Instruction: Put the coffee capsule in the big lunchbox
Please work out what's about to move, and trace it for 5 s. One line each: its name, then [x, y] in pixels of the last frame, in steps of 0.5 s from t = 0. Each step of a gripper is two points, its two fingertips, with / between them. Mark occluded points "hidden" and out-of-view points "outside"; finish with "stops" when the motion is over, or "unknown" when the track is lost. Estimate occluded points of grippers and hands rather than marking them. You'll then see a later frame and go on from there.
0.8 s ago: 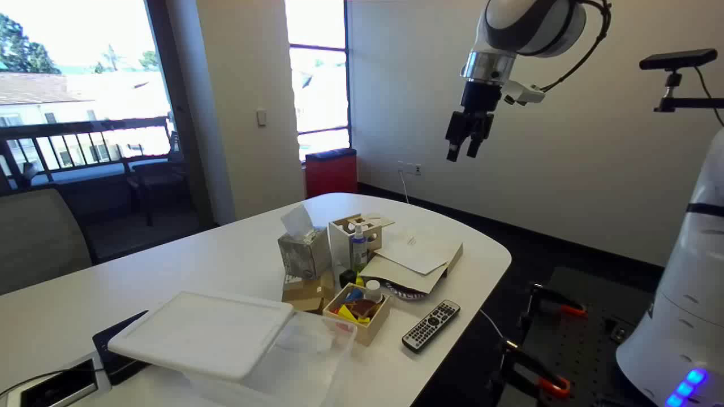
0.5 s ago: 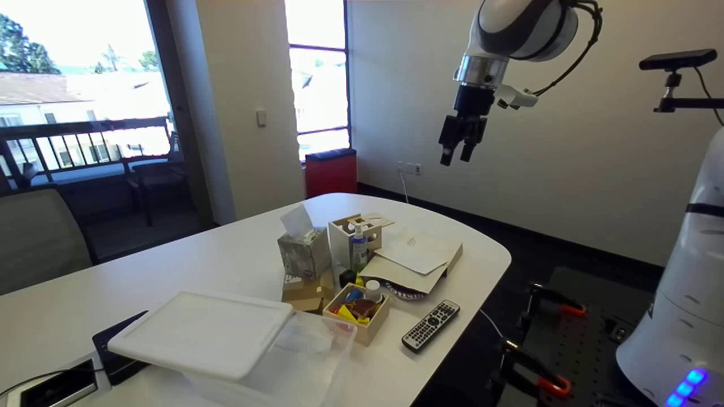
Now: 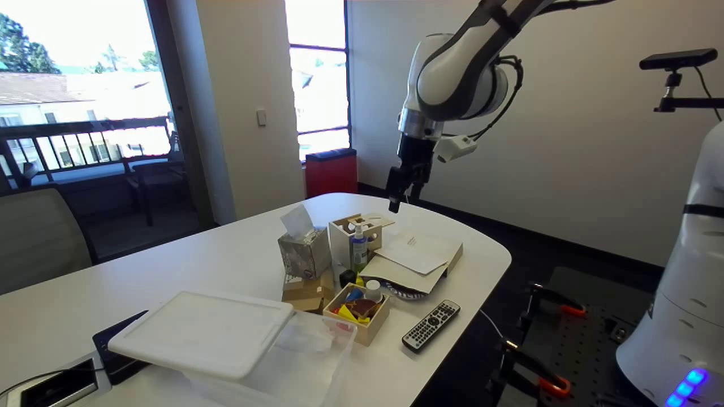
white coffee capsule: [373, 292] [373, 292] [373, 292] [373, 292] [373, 292] [371, 293] [356, 302] [341, 311] [328, 321] [326, 334] [310, 352]
black robot gripper: [394, 211]/[414, 201] [380, 261]/[401, 246] [372, 280]/[393, 264] [369, 289]/[387, 274] [368, 294]/[382, 282] [367, 300]/[376, 290] [352, 309]/[360, 299] [337, 319]/[344, 308] [324, 329]/[330, 317] [324, 343]/[329, 330] [320, 350]/[328, 327]

